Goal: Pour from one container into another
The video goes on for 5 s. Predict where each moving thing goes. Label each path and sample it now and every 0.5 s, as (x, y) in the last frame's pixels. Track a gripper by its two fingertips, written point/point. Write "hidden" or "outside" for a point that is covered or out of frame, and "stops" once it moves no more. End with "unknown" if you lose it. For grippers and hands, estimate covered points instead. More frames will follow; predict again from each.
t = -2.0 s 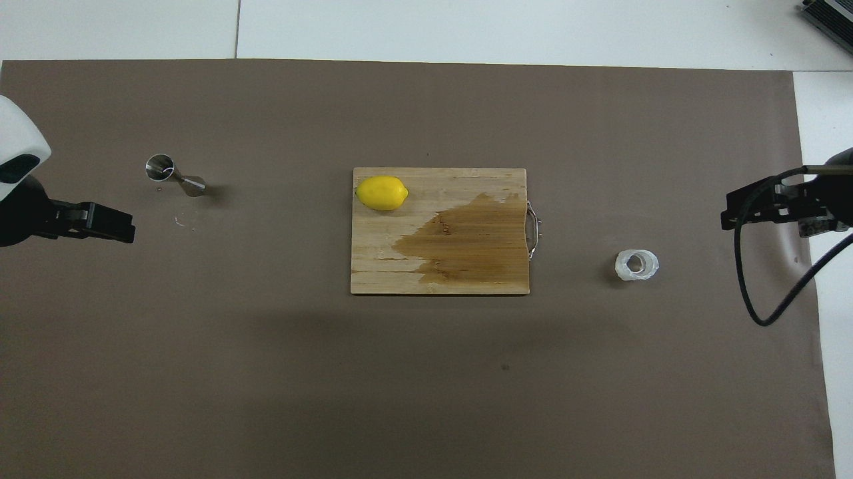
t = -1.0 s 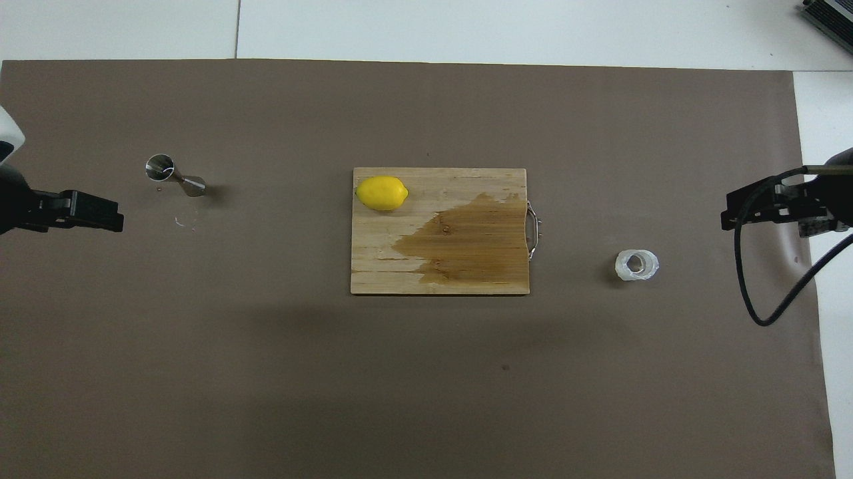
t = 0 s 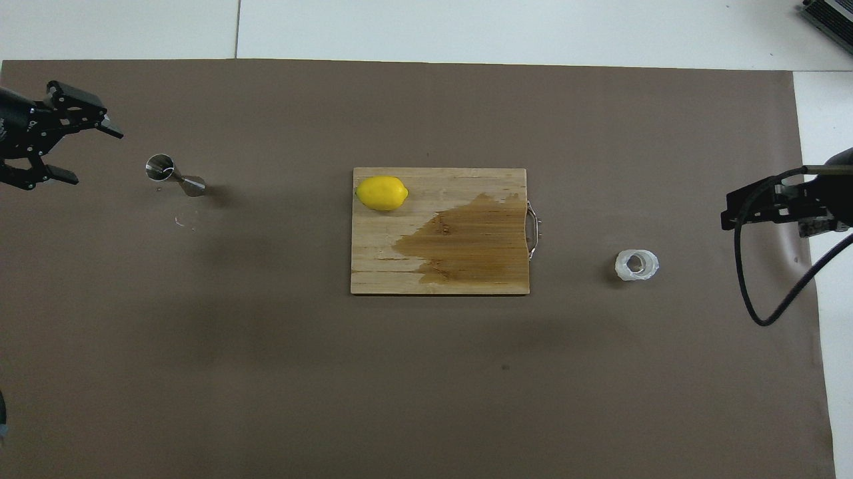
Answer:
robot's left gripper: (112, 124)/(85, 174) (105, 121)/(100, 172) (128, 149)/(126, 197) (129, 168)/(131, 215) (124, 170)/(134, 214) (155, 165)/(164, 210) (161, 158)/(172, 204) (172, 166)/(185, 210) (175, 166)/(188, 206) (186, 178)/(190, 188) (209, 162)/(213, 173)

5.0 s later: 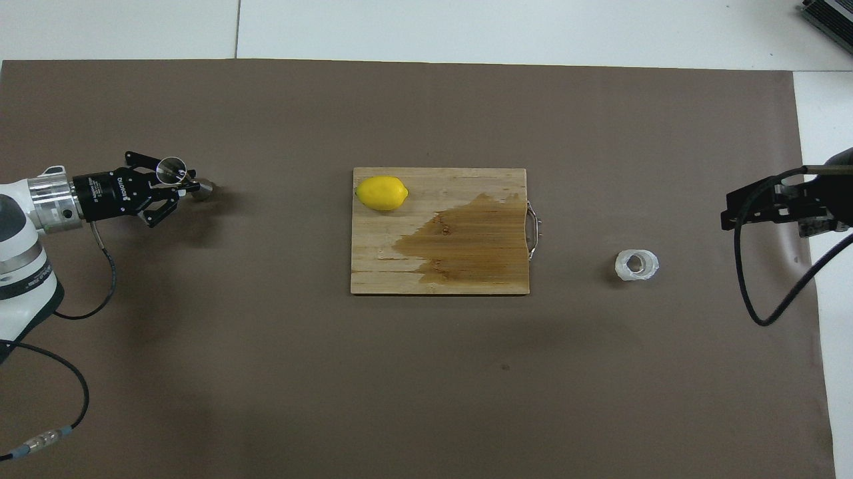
metal jigger: (184, 178) (293, 158) (395, 174) (426, 194) (440, 209) (443, 218) (443, 225) stops
robot's left gripper: (212, 161)/(215, 172) (306, 155)/(309, 167) (401, 171)/(406, 182) (435, 195)/(440, 205) (440, 205)/(445, 214) (444, 215)/(450, 224) (434, 204)/(448, 232) (412, 195)/(429, 240) (403, 209)/(412, 257) (380, 204)/(373, 249) (334, 207)/(308, 244)
robot's right gripper: (801, 228)/(727, 221) (801, 228)/(727, 221) (801, 228)/(727, 221) (801, 228)/(727, 221) (801, 228)/(727, 221) (801, 228)/(727, 221) (801, 228)/(727, 221) (801, 228)/(727, 221) (801, 228)/(727, 221) (820, 229)/(746, 220) (814, 214)/(746, 227)

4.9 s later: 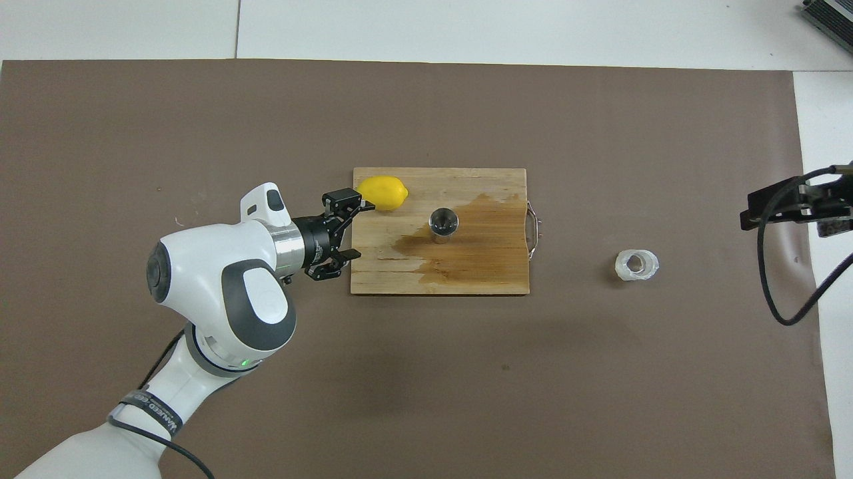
small clear glass: (637, 265) (637, 265) (637, 265) (637, 265) (637, 265) (637, 265) (637, 264) (635, 258) (583, 231) (530, 204) (509, 205)
robot's left gripper: (348, 206)/(326, 246) (285, 200)/(247, 225) (224, 179)/(168, 185) (152, 194)/(78, 190) (155, 209)/(82, 203) (151, 222)/(77, 217) stops
robot's right gripper: (817, 219)/(746, 226) (806, 202)/(752, 236) (771, 207)/(751, 258) (712, 218)/(708, 267) (661, 234)/(662, 282) (632, 241)/(635, 287) (620, 243)/(623, 279) (616, 245)/(618, 269) (573, 211)/(573, 237) (527, 196)/(521, 222) (496, 205)/(489, 233)

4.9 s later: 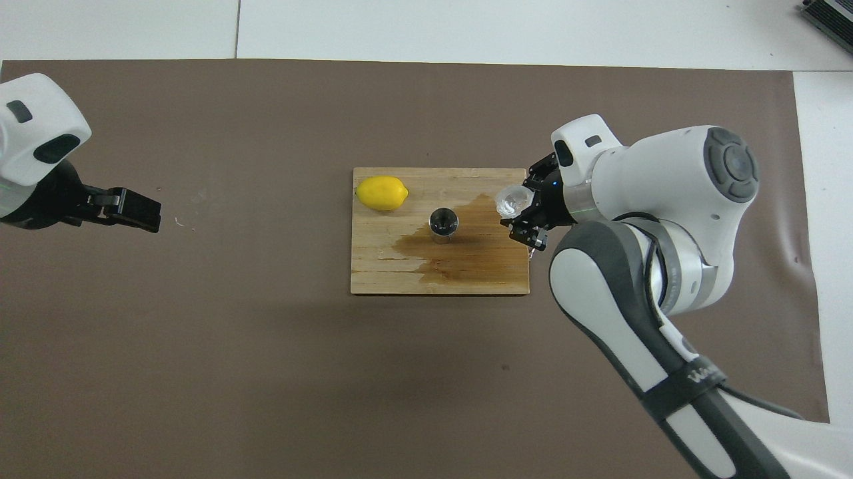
small clear glass: (514, 202) (491, 213) (472, 221) (468, 222) hidden hidden hidden hidden (449, 208) (452, 204) (464, 195)
robot's right gripper: (502, 202)/(494, 229) (487, 207)/(482, 235) (475, 208)/(471, 237) (479, 207)/(476, 236) (476, 207)/(475, 236) (471, 205)/(469, 234) (471, 204)/(470, 233) (472, 201)/(470, 230) (461, 195)/(458, 223) (466, 185)/(463, 214) (486, 173)/(485, 203)

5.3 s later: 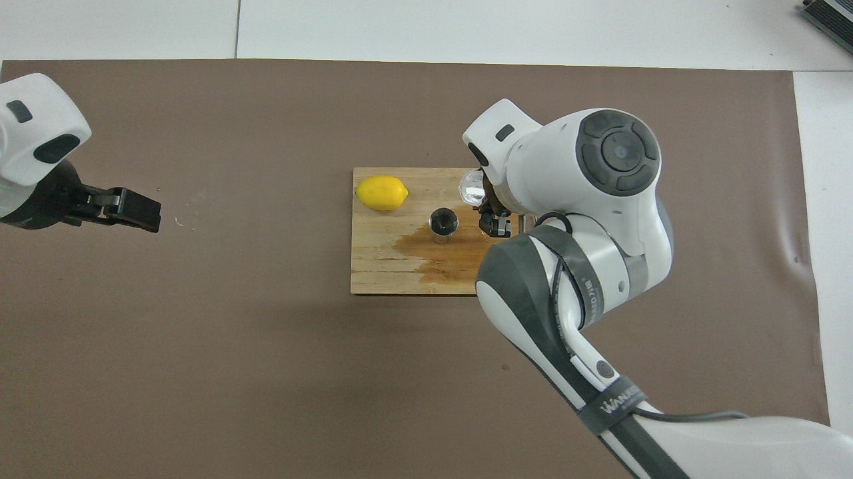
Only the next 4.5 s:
small clear glass: (477, 188) (566, 173) (597, 189) (627, 206) (624, 238) stops
robot's right gripper: (513, 163)/(511, 192) (557, 163)/(557, 191) (607, 187)/(608, 214) (615, 221)/(617, 247) (606, 230)/(608, 256) (628, 203)/(630, 252) (632, 211)/(628, 261) (638, 219)/(614, 265) (648, 243)/(605, 274) (737, 241)/(668, 248)

